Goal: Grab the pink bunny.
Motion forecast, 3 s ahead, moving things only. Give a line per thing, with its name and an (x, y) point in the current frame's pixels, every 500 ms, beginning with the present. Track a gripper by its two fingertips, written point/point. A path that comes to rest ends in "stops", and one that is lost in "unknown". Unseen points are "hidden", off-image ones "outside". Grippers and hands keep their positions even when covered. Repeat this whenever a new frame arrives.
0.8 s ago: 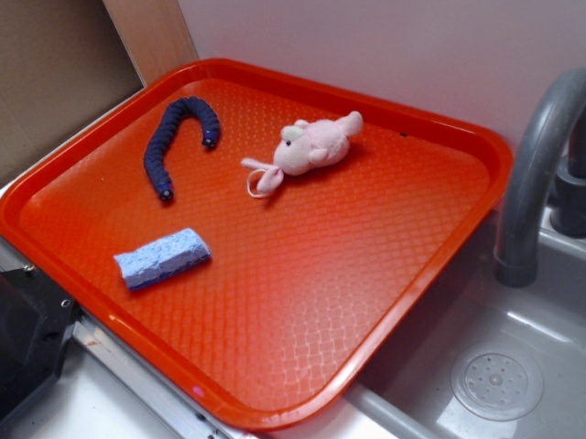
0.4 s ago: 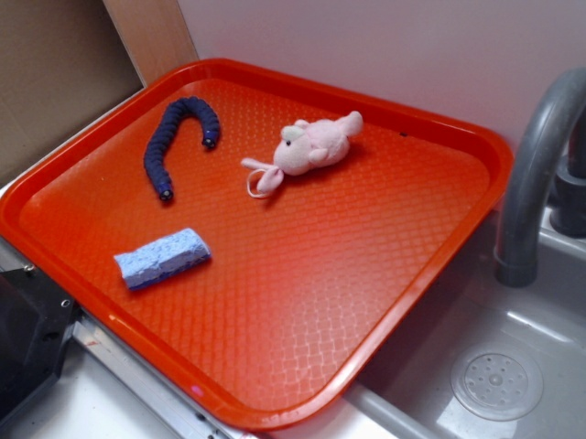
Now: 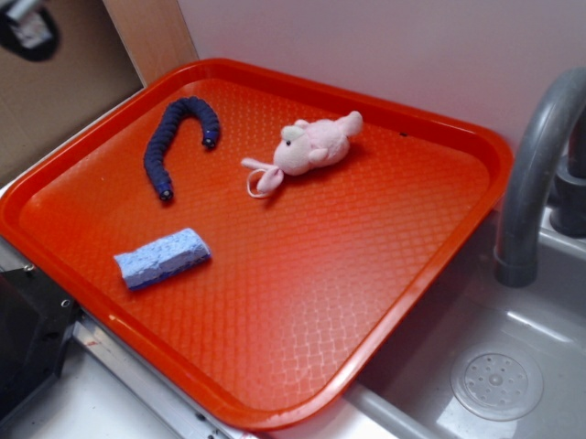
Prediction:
pink plush bunny: (308, 151) (308, 151) (308, 151) (309, 152) (315, 150) (228, 84) (176, 44)
robot's right gripper: (25, 29)/(61, 38) (168, 63)/(210, 77) (263, 88)/(304, 112) (305, 125)/(341, 155) (311, 135)/(339, 159) (246, 85)/(273, 106) (152, 14)/(181, 26)

